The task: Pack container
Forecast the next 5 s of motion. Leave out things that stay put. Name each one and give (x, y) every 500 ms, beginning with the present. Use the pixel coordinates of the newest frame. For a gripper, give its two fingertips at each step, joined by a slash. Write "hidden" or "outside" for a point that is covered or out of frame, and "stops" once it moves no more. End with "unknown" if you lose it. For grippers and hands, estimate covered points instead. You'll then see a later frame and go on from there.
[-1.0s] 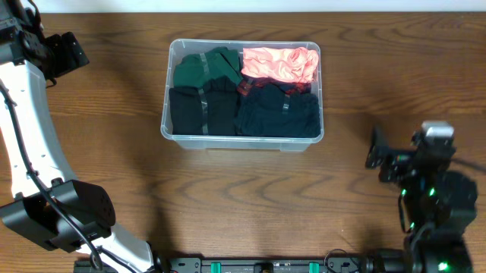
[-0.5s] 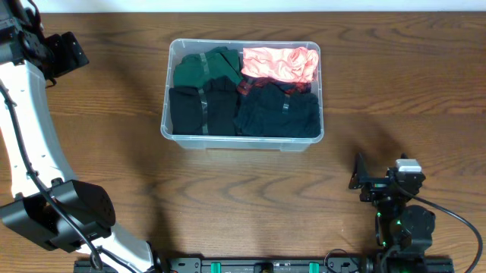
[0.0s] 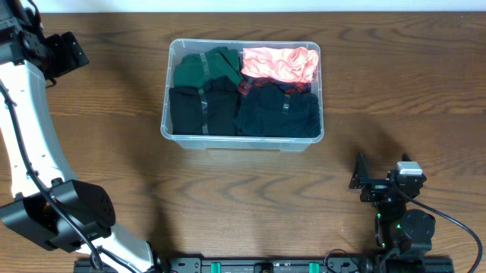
robot's left gripper: (35, 73)/(77, 56) (35, 73)/(77, 56) (35, 73)/(77, 56) (54, 48)/(98, 34) (93, 36)/(149, 44) (120, 96)/(168, 105) (137, 133)/(180, 141) (142, 145)/(183, 153) (137, 150)/(177, 154) (131, 152)/(172, 153) (131, 152)/(172, 153)

